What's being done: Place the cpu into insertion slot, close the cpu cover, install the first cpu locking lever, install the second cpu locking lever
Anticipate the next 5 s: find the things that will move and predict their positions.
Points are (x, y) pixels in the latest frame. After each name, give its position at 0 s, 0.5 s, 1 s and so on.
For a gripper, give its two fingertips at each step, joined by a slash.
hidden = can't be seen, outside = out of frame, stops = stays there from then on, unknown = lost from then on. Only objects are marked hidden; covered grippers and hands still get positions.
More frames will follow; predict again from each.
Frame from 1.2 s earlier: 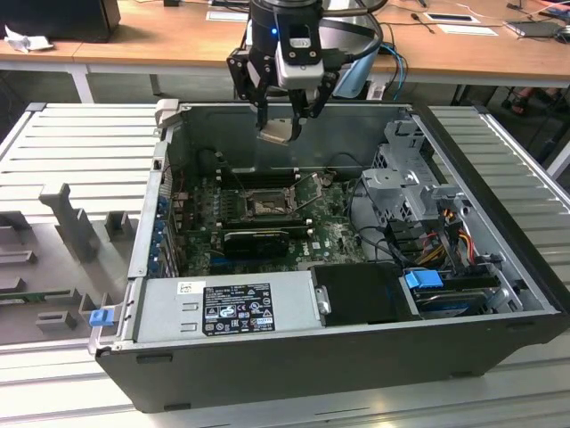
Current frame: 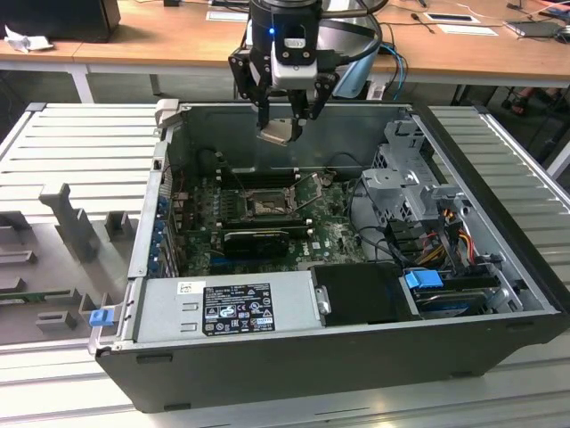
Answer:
gripper: (294, 138)/(266, 129) (294, 139)/(267, 129) (294, 140)/(268, 129) (294, 141)/(268, 130) (294, 143)/(268, 132) (294, 146)/(271, 133) (294, 147)/(272, 134) (294, 149)/(273, 134) (294, 150)/(275, 135) stops

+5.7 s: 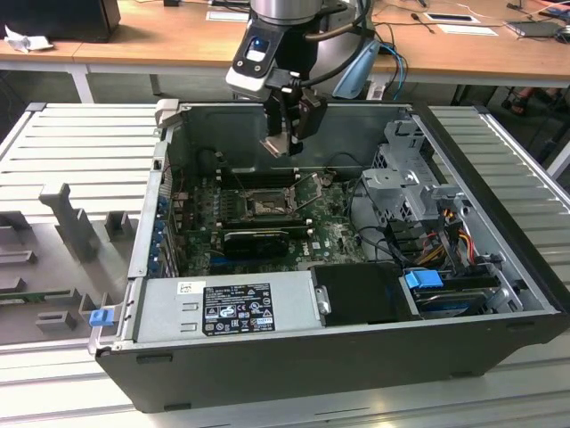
gripper: (293, 154)/(276, 138) (293, 155)/(277, 138) (292, 156)/(279, 139) (292, 157)/(280, 139) (291, 158)/(281, 140) (291, 160)/(281, 142) (290, 161)/(282, 143) stops

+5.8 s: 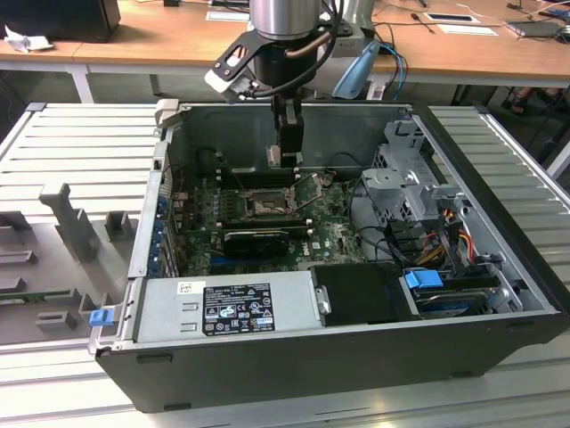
silver square cpu: (284, 156) (284, 159) (283, 162) (282, 165) (280, 172) (277, 179) (277, 184) (276, 188) stops
gripper: (288, 167)/(285, 149) (287, 169)/(285, 150) (287, 172)/(284, 154) (286, 178)/(284, 159) (283, 184)/(280, 166) (280, 191)/(277, 172) (279, 196)/(277, 177) (279, 200)/(276, 181) stops

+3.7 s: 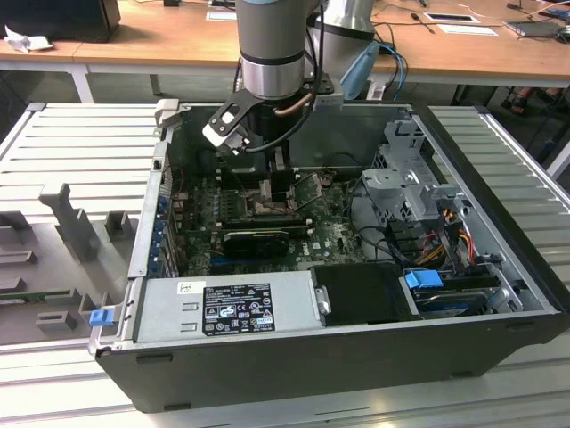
silver square cpu: (276, 190) (276, 191) (275, 192) (274, 193) (272, 193) (270, 197) stops
gripper: (279, 201)/(276, 183) (278, 202)/(276, 183) (278, 203)/(275, 184) (276, 202)/(273, 183) (273, 204)/(271, 186) (272, 208)/(270, 189) (272, 210)/(269, 192) stops

